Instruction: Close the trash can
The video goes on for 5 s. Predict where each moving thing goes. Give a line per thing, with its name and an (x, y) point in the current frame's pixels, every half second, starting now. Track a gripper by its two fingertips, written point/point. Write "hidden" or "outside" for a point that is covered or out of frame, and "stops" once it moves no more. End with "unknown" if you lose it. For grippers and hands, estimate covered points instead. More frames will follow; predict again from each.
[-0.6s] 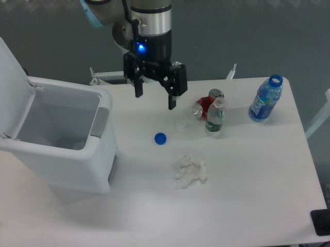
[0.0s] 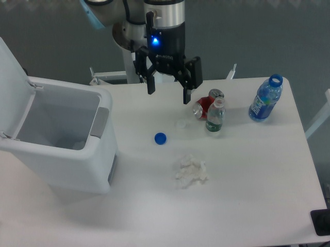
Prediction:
gripper: (186, 102)/(153, 93) (185, 92)/(149, 87) (158, 78)/(119, 75) (118, 75)/(77, 68) (87, 59)/(41, 46) (37, 36)/outside outside outside outside outside outside

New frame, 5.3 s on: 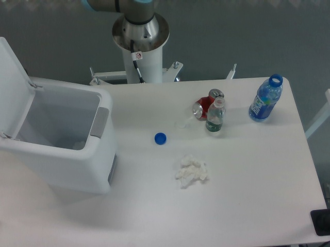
white trash can lid: (8, 90) (14, 91) (25, 96) (38, 103) (43, 109) (46, 112) (47, 113) stops
gripper: outside outside (11, 85)/outside (39, 94)/(2, 75) (60, 102)/(23, 84) (77, 106)/(40, 91) (82, 109)/(46, 95) (84, 114)/(49, 100) (86, 119)/(51, 105) (89, 121)/(54, 107) (100, 105)/(62, 93)

